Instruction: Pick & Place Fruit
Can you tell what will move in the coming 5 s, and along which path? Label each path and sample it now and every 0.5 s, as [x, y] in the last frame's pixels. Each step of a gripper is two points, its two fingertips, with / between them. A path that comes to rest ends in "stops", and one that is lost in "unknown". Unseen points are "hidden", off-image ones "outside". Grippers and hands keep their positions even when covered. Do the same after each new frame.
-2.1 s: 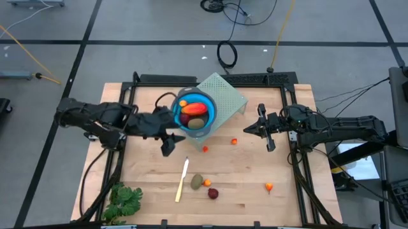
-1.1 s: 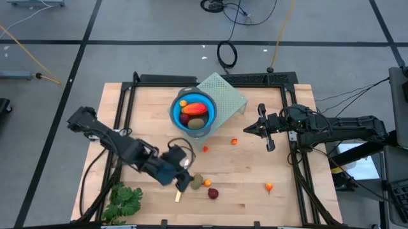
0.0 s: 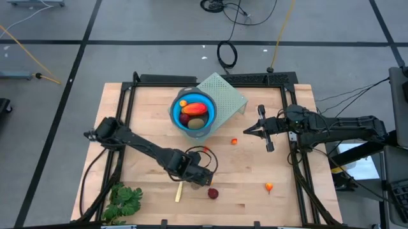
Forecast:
left gripper: [199, 172]/[198, 183] [201, 175]/[197, 184] [203, 177]/[197, 186] [203, 178]/[196, 187] stops

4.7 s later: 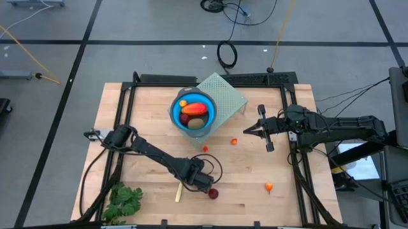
brown kiwi: hidden hidden hidden [191, 173] [187, 172] [192, 163] [196, 156] [204, 148] [213, 139] [214, 123] [204, 109]
left gripper: [202, 180]/[191, 183] [202, 180]/[191, 183] [199, 176]/[189, 180] [196, 169]/[186, 176] [192, 167]/[184, 176] [191, 156]/[194, 169] [193, 150]/[199, 164] [203, 142]/[209, 153] [214, 134]/[219, 140] [215, 119]/[222, 123] [204, 105]/[210, 112]

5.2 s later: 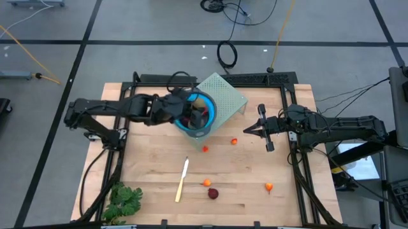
brown kiwi: [199, 106] [196, 106] [194, 107] [192, 109] [191, 111] [191, 114] stops
left gripper: [198, 101]/[204, 111] [196, 101]/[200, 112] [193, 101]/[196, 113] [192, 102]/[194, 115] [192, 105]/[194, 117] [192, 108]/[193, 120] [193, 107]/[193, 121] [193, 106]/[192, 122] [190, 101]/[189, 118] [181, 93]/[184, 110] [171, 99]/[179, 113]

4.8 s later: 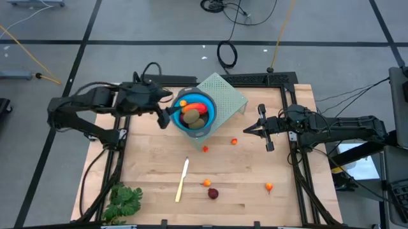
left gripper: [173, 93]/[182, 107] [169, 108]/[175, 122] [165, 123]/[168, 138] [162, 135]/[162, 150] [162, 137]/[161, 152] [160, 137]/[159, 151] [155, 134]/[154, 147] [152, 131]/[150, 144] stops
right gripper: [243, 131]/[243, 132] [243, 131]/[243, 132] [243, 131]/[243, 132] [243, 131]/[243, 132] [243, 131]/[243, 132] [243, 131]/[243, 132] [243, 131]/[243, 132] [243, 132]/[243, 133] [243, 134]/[243, 136] [241, 144]/[241, 145] [239, 148]/[239, 149]

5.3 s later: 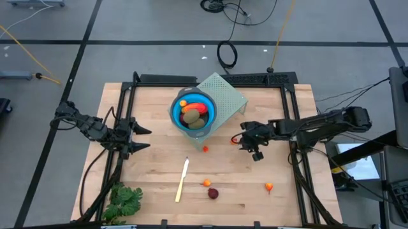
small red-orange fruit: [234, 141] [234, 141] [234, 141] [234, 141] [234, 141] [234, 141] [234, 141] [237, 146] [240, 152] [246, 160] [243, 157]
right gripper: [238, 142]/[239, 149] [236, 140]/[238, 147] [234, 138]/[237, 146] [233, 136]/[236, 144] [232, 137]/[235, 144] [233, 137]/[235, 144] [233, 137]/[234, 143] [236, 143]/[237, 149] [239, 150]/[240, 156] [245, 158]/[247, 161] [241, 157]/[244, 158]

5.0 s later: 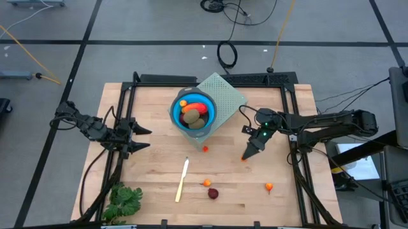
small red-orange fruit: [244, 158] [231, 142] [229, 134] [226, 122] [216, 112] [207, 111] [205, 114] stops
right gripper: [242, 158]/[245, 159] [231, 139]/[232, 146] [228, 131]/[229, 138] [225, 119]/[225, 126] [216, 109]/[216, 115] [207, 107]/[206, 114] [205, 111]/[205, 117] [205, 110]/[206, 117] [205, 110]/[206, 118] [211, 116]/[211, 121] [217, 121]/[217, 125]

